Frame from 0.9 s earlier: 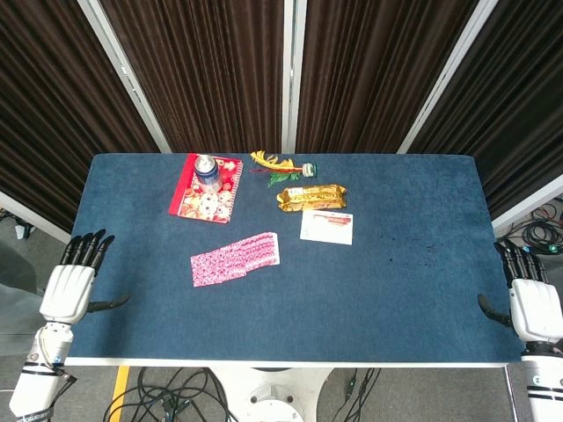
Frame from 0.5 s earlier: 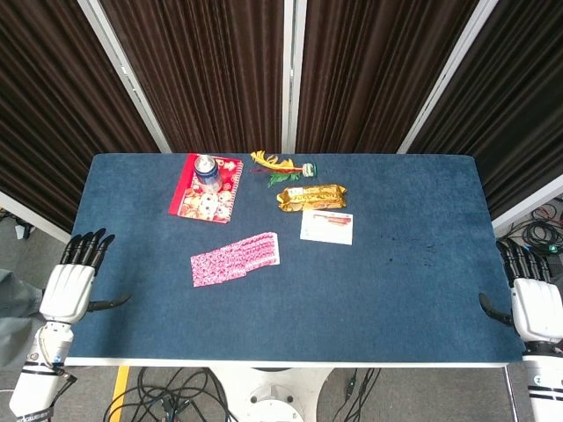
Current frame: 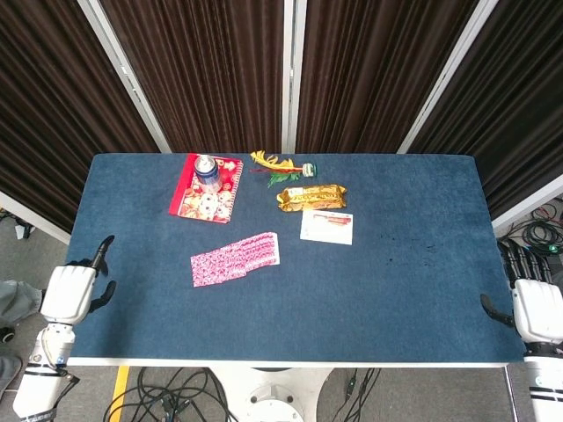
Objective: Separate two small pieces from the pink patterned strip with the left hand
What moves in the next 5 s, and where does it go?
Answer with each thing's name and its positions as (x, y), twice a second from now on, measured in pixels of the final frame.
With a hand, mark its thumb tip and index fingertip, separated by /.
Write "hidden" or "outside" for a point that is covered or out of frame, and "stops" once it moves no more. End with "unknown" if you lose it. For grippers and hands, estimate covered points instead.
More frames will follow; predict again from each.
small pink patterned card: (203, 270) (203, 270) (203, 270) (203, 270) (202, 270) (186, 260) (161, 246) stops
left robot hand: (114, 281)/(114, 236) (142, 295)/(154, 259) (175, 302)/(191, 273) (187, 295)/(206, 268) (190, 295)/(207, 269) (177, 285)/(190, 261) (153, 271)/(163, 245) (161, 266)/(174, 239) (191, 286)/(208, 262) (198, 285)/(215, 262) (191, 289)/(208, 266)

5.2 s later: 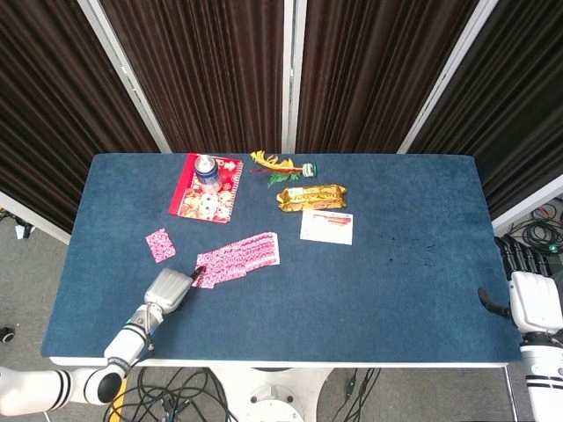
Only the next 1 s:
small pink patterned card: (205, 272) (185, 276) (170, 280)
left robot hand: (188, 291)/(205, 267) (169, 296)/(183, 272) (147, 302)/(159, 276)
right robot hand: (479, 288)/(494, 236) (474, 288)/(488, 237) (467, 291)/(479, 239)

